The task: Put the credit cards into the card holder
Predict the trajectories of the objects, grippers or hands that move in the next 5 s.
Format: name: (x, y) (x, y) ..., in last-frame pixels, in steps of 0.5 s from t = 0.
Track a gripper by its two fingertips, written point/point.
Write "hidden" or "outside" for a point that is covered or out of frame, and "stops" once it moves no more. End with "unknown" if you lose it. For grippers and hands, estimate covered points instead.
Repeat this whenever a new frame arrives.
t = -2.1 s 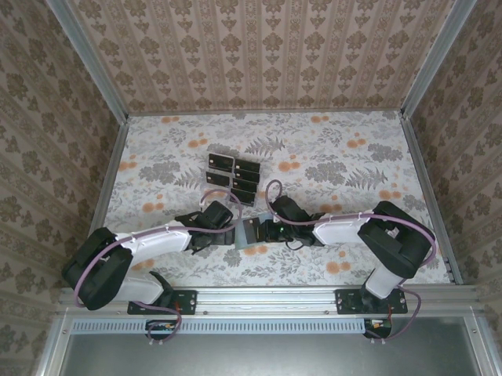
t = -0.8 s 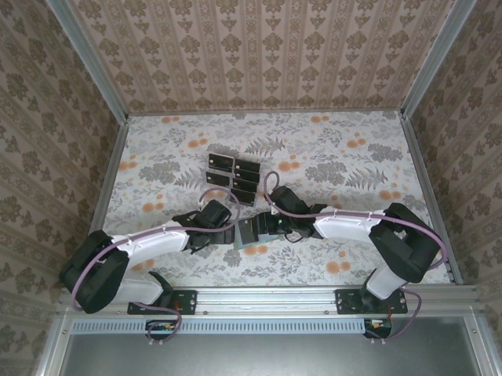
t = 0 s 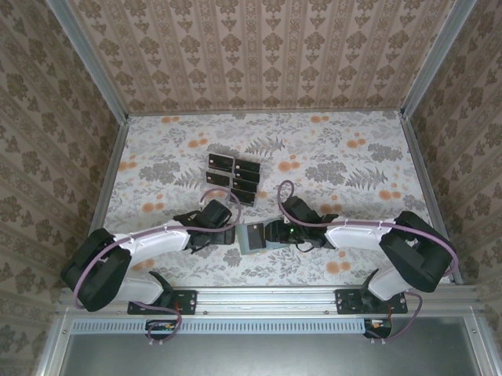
black credit card: (256, 236) (256, 236) (256, 236) (256, 236) (253, 239) (250, 240) (250, 240) (248, 240) (246, 240) stops
robot's right gripper: (266, 234)/(278, 235) (262, 228)/(270, 228) (261, 229)/(267, 230) (259, 230)/(264, 230) (255, 231)/(260, 231) (251, 233)/(257, 233) (255, 233)/(261, 233) (255, 237)/(260, 237) (253, 242)/(258, 242) (249, 242)/(254, 242) (246, 236)/(254, 236)

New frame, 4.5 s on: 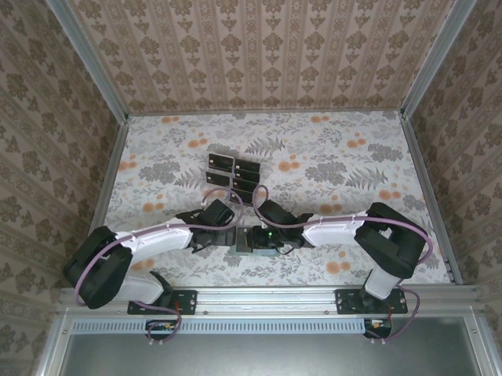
robot's left gripper: (201, 233)/(228, 235) (193, 228)/(220, 228) (195, 234)/(222, 235) (196, 235)/(223, 236) (197, 235)/(224, 236) (197, 235)/(224, 236) (197, 235)/(224, 236) (197, 235)/(224, 236) (197, 235)/(224, 236) (195, 237)/(222, 235) (194, 231)/(222, 227)
robot's right gripper: (248, 242)/(254, 242) (246, 236)/(254, 236) (247, 237)/(254, 237) (245, 236)/(252, 236) (244, 232)/(252, 232) (251, 231)/(258, 231) (250, 234)/(256, 234) (248, 234)/(252, 235) (245, 234)/(248, 234) (243, 227)/(253, 227) (254, 231)/(267, 229)

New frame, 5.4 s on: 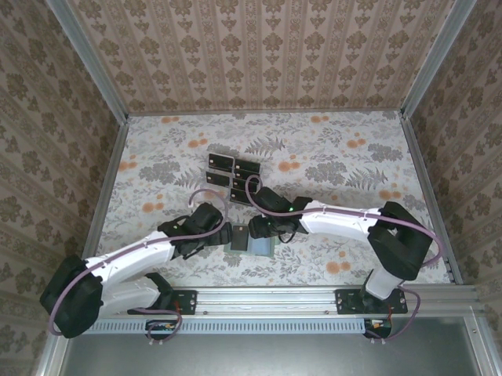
black credit card: (239, 238) (239, 238) (239, 238) (239, 238) (240, 238) (241, 236) (245, 230) (241, 230) stops
robot's left gripper: (198, 233)/(225, 230) (204, 232)/(231, 231) (215, 233)/(241, 234) (216, 233)/(242, 235) (214, 232)/(241, 234) (211, 231)/(238, 233) (209, 233)/(236, 235) (208, 235)/(235, 236) (201, 233)/(227, 232) (195, 235)/(222, 232) (196, 232)/(223, 230)
robot's right gripper: (254, 230)/(266, 228) (258, 235)/(270, 232) (255, 233)/(267, 232) (254, 235)/(265, 234) (251, 234)/(261, 235) (257, 232)/(257, 232) (257, 226)/(258, 226) (249, 225)/(250, 225) (227, 224)/(237, 225) (223, 223)/(236, 224) (228, 221)/(242, 221)

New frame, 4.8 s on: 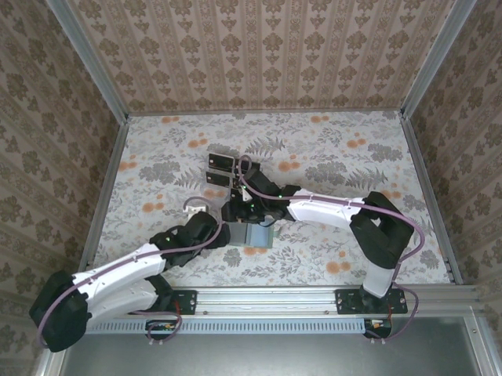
robot's left gripper: (196, 232)/(223, 230) (195, 228)/(222, 226) (187, 224)/(214, 219) (177, 225)/(202, 215) (179, 226)/(203, 216) (179, 226)/(203, 215) (179, 226)/(203, 215) (180, 227)/(204, 217) (181, 227)/(205, 216) stops
robot's right gripper: (223, 217)/(237, 218) (236, 233)/(250, 233) (243, 209)/(258, 207) (239, 190)/(250, 182) (236, 195)/(242, 187) (242, 197)/(248, 189) (244, 195)/(246, 192) (242, 193)/(242, 192) (233, 193)/(234, 192) (258, 219)/(258, 219) (252, 225)/(252, 225)

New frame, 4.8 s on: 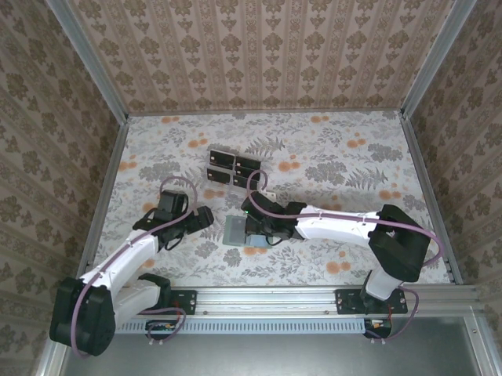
green card holder: (249, 232) (254, 233) (259, 233) stops
black credit card: (238, 230) (244, 231) (249, 232) stops
black credit card: hidden hidden hidden hidden (271, 211) (290, 218) (277, 221) (274, 222) (271, 224) stops
robot's left gripper: (184, 226)/(208, 217) (185, 226)/(209, 217) (189, 226)/(213, 218) (196, 226)/(222, 220) (205, 215)/(232, 214) (218, 210)/(245, 214) (220, 221)/(247, 227) (215, 227)/(242, 232) stops
robot's right gripper: (253, 223)/(253, 223) (258, 232)/(259, 232) (267, 233)/(268, 233) (269, 232)/(269, 232) (275, 213)/(276, 213) (294, 220)/(295, 220) (281, 223)/(281, 223) (273, 225)/(274, 225) stops

